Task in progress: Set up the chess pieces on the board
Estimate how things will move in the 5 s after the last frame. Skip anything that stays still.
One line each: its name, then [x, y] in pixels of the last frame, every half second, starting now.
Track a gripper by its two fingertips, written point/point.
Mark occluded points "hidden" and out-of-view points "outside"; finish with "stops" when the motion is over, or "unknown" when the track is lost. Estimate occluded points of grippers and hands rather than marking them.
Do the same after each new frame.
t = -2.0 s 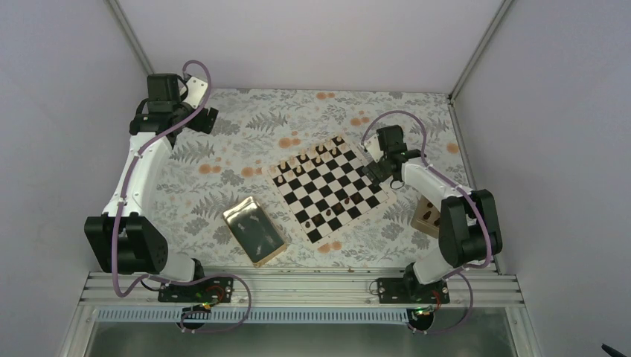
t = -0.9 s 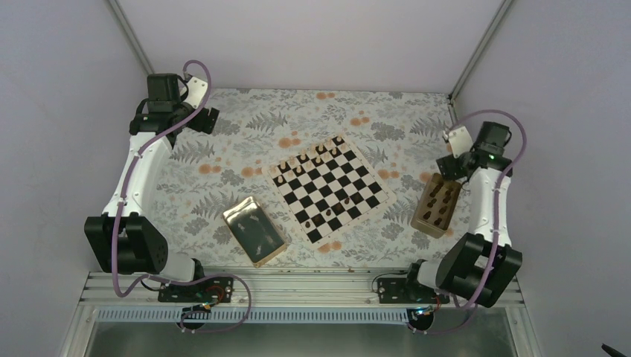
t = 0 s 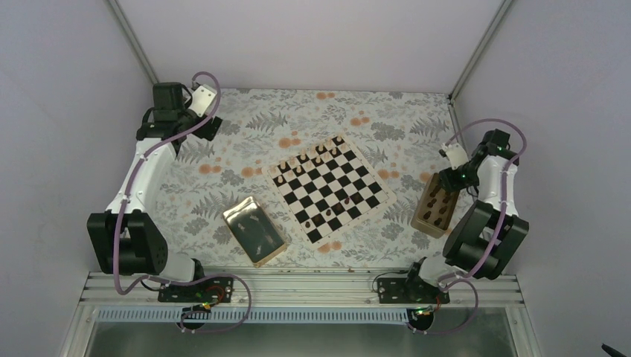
dark chess piece: [433, 193] [433, 193] [433, 193] [433, 193] hidden hidden hidden hidden [344, 215] stops
robot's right gripper: [439, 184]/[451, 179] [436, 188]/[447, 185] [431, 190]/[440, 188] [433, 191]/[437, 190] [437, 169]/[441, 167] [378, 178]/[381, 175] [353, 198]/[356, 195] [349, 211]/[350, 208] [343, 213]/[344, 210] stops

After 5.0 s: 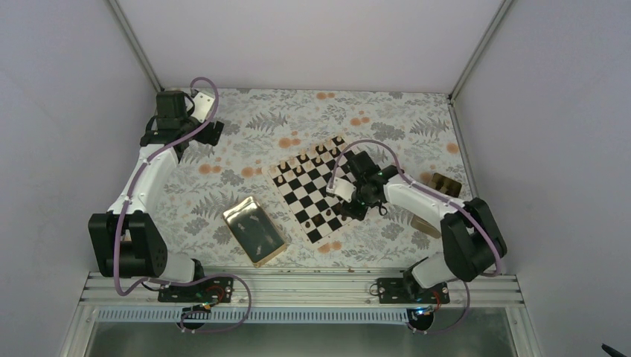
dark chess piece: hidden [431, 203] [431, 203] [431, 203] [431, 203] [431, 203] [431, 203] hidden [363, 202] [356, 206] [354, 210]
robot's right gripper: [342, 214]/[345, 207] [385, 174]/[393, 167] [445, 170]/[457, 166] [432, 198]/[444, 194] [431, 201]/[443, 197] [431, 202]/[439, 199] [436, 197]/[440, 195] [405, 174]/[408, 172] [369, 200]/[371, 198] [354, 205]/[356, 202] [353, 209]/[355, 206]

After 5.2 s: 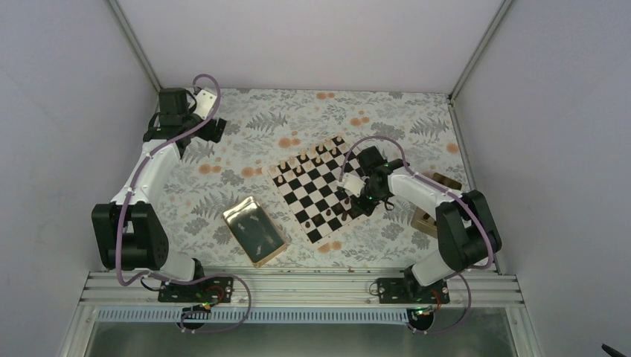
robot's right gripper: [353, 210]/[355, 207] [353, 209]/[355, 206] [353, 211]/[356, 206] [356, 206]/[360, 200] [413, 176]/[423, 170] [437, 186]/[449, 182] [439, 185]/[452, 181] [433, 195]/[446, 192] [435, 190]/[448, 187] stops

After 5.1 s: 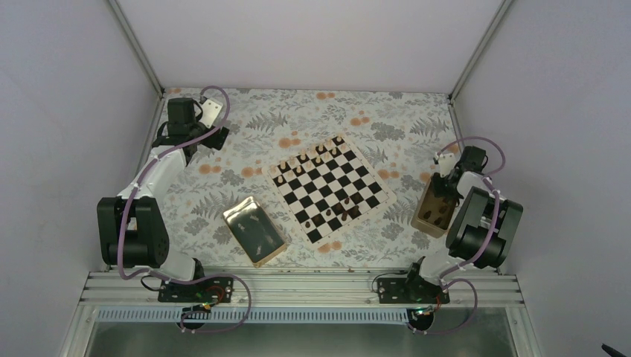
dark chess piece: hidden hidden hidden hidden hidden [434, 186] [432, 182] [405, 175] [381, 192] [365, 199] [349, 205]
robot's right gripper: [434, 186]/[446, 184] [438, 182]/[444, 181] [438, 182]/[442, 181] [435, 188]/[439, 188] [437, 186]/[441, 185] [435, 184]/[439, 183] [436, 178]/[440, 177] [406, 170]/[410, 168] [381, 188]/[385, 185] [370, 198]/[373, 195] [354, 196]/[356, 192]

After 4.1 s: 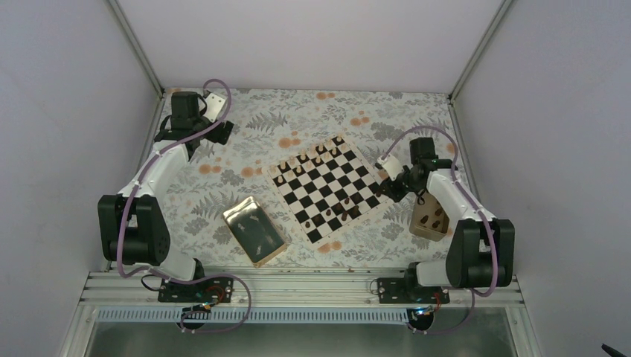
dark chess piece: [379, 194] [363, 200] [347, 206] [332, 215] [333, 221] stops
robot's right gripper: [379, 190]/[382, 187] [369, 198]/[372, 195] [349, 198]/[351, 194] [332, 213]/[333, 209] [332, 221]/[334, 217] [332, 219]/[333, 215] [332, 220]/[333, 216] [332, 222]/[334, 217] [332, 223]/[335, 215] [345, 181]/[352, 169] [379, 178]/[387, 169]

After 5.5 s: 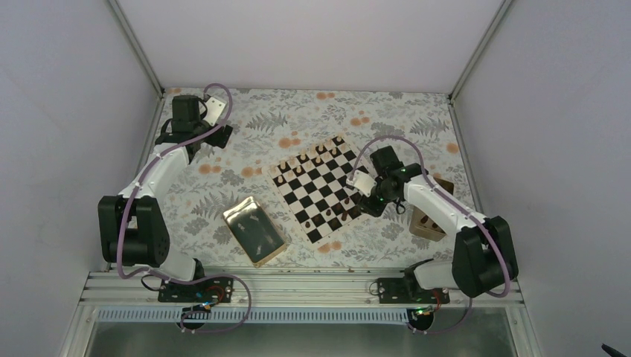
robot's right gripper: [359, 210]/[365, 200] [371, 200]/[380, 191] [438, 190]/[452, 186] [446, 191]/[460, 189] [441, 195]/[453, 193] [442, 194]/[453, 192] [438, 189]/[449, 186] [434, 191]/[446, 187] [435, 192]/[447, 187] [434, 196]/[445, 190] [436, 198]/[442, 195]

